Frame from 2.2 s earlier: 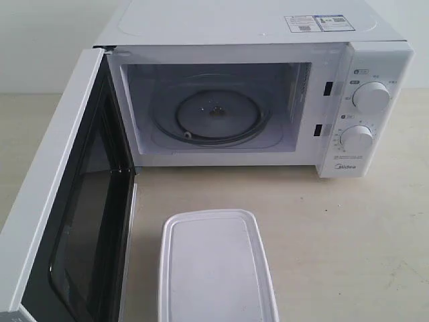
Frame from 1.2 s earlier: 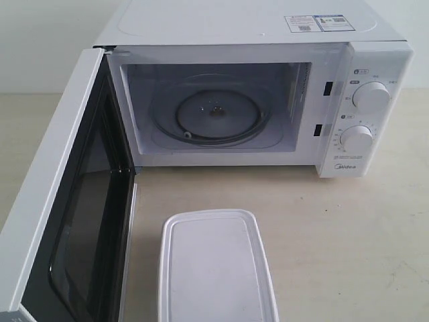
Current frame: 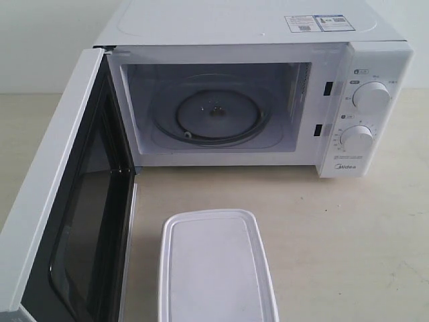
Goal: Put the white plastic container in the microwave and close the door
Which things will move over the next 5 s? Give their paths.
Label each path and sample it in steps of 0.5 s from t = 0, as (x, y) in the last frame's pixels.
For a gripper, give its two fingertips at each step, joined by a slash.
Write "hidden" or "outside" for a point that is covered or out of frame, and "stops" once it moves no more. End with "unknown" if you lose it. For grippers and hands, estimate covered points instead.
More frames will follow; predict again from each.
white plastic container: (216, 278) (216, 278) (216, 278) (216, 278) (216, 278) (216, 278) (216, 278) (205, 278) (201, 275) (206, 264) (217, 238)
robot's right gripper: outside outside (419, 89)/(419, 89) (322, 180)/(322, 180) (282, 228)/(294, 238) (268, 254)/(281, 265) (260, 264)/(274, 273) (242, 262)/(256, 270) (240, 275)/(243, 276) (248, 263)/(250, 263) (267, 222)/(269, 223)

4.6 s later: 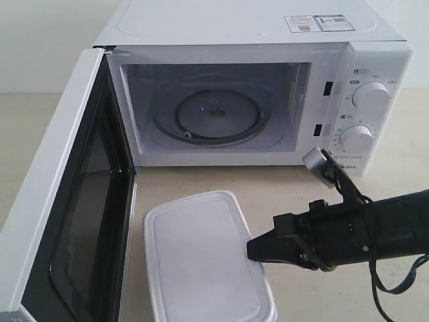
white plastic container: (206, 262) (220, 232) (244, 200) (271, 178) (268, 187) (263, 168) (253, 168) (238, 173) (222, 138) (211, 115) (204, 106)
robot's right gripper: (250, 252)/(252, 252) (267, 217)/(269, 218) (295, 189)/(297, 190) (324, 171)/(327, 173) (322, 186)/(324, 188) (319, 173)/(320, 175) (313, 178)/(314, 180) (289, 185)/(290, 186) (253, 146)/(254, 148) (242, 119)/(243, 121) (233, 111)/(234, 113)

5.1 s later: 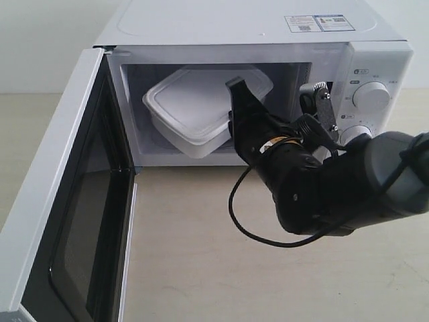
white plastic container: (207, 108) (210, 104) (212, 100) (209, 102) (206, 97) (207, 101) (210, 108) stops
robot's right gripper: (235, 113)/(235, 115) (236, 108)/(237, 110) (238, 101)/(239, 103) (231, 106)/(231, 107) (231, 97)/(232, 98) (227, 94)/(236, 110) (223, 108)/(235, 126) (216, 162)/(221, 162) (209, 153)/(209, 153) (203, 142)/(203, 142) (202, 127)/(202, 127)

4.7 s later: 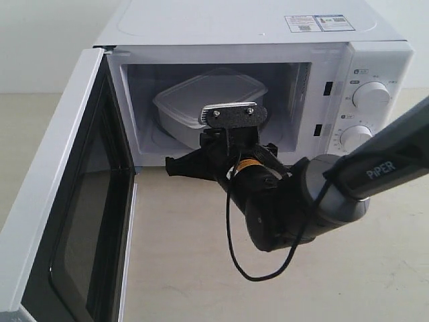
white plastic container: (210, 108) (206, 106) (203, 104) stops
robot's right gripper: (202, 137)/(202, 137) (200, 126)/(200, 126) (208, 142)/(208, 142) (234, 171)/(234, 171) (249, 149)/(249, 149) (334, 185)/(334, 185) (358, 152)/(358, 152) (379, 152)/(379, 152) (378, 151)/(378, 151) (378, 150)/(378, 150) (383, 153)/(383, 153)

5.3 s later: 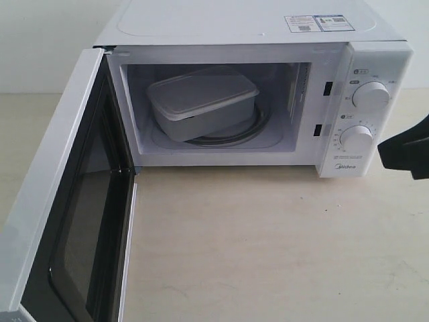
microwave door: (78, 209) (78, 209) (153, 211) (195, 174) (227, 143) (225, 134) (223, 124) (222, 123) (222, 122) (221, 120) (220, 117)
robot's left gripper: outside (23, 177)/(25, 176) (111, 190)/(113, 191) (210, 149)/(213, 150) (207, 114)/(209, 115) (127, 72)/(129, 73) (105, 107)/(108, 109) (82, 99)/(84, 101) stops
robot's right gripper: (383, 153)/(383, 153) (376, 137)/(376, 137) (374, 91)/(374, 91) (413, 66)/(413, 66) (414, 129)/(414, 129) (401, 87)/(402, 87) (344, 80)/(344, 80) (340, 69)/(340, 69) (352, 61)/(352, 61) (350, 77)/(350, 77) (344, 73)/(344, 73)

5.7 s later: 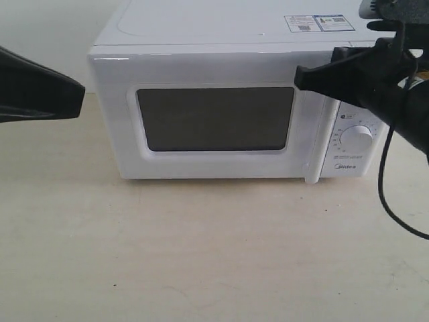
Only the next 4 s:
robot's left gripper: (82, 99)/(84, 101) (76, 100)/(79, 102) outside outside stops
robot's right gripper: (339, 49)/(339, 49) outside outside outside (426, 149)/(426, 149) stops

